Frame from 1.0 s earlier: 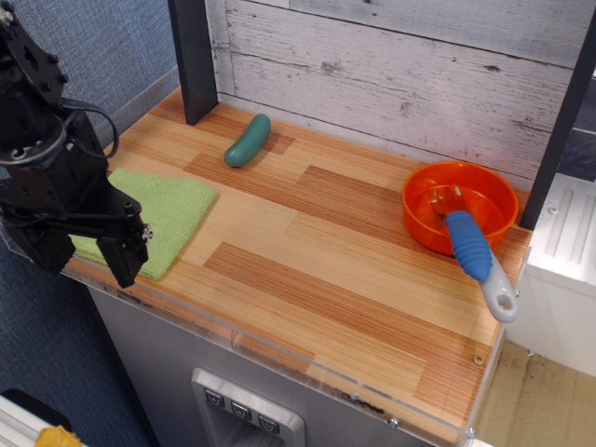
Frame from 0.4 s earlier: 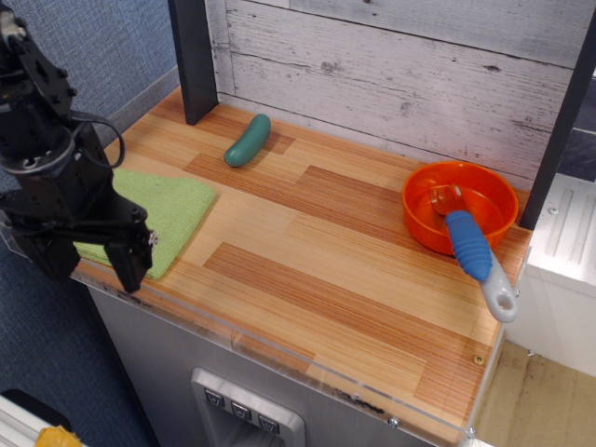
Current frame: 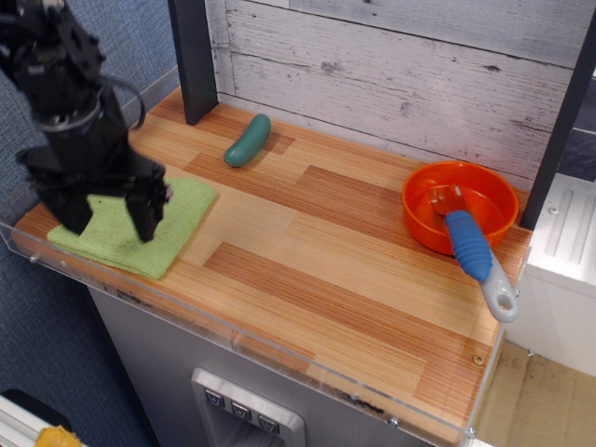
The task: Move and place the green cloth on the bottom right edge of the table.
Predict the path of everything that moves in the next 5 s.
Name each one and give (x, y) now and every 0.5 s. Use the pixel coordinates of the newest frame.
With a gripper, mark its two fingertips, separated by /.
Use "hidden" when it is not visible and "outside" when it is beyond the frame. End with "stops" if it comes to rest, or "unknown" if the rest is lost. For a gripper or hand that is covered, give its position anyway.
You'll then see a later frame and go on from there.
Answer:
green cloth: (136, 221) (136, 220) (135, 220) (144, 228) (178, 249) (238, 281) (294, 298) (338, 305) (359, 307) (342, 320) (342, 320)
black robot gripper: (77, 233)/(146, 241) (92, 230)/(157, 237) (107, 227)/(167, 233) (122, 232)/(181, 240) (156, 249)/(215, 261) (216, 278)/(276, 295) (270, 295)/(334, 314) (314, 299)/(381, 316) (335, 302)/(402, 320) (318, 316)/(389, 333) (299, 278)/(375, 295)

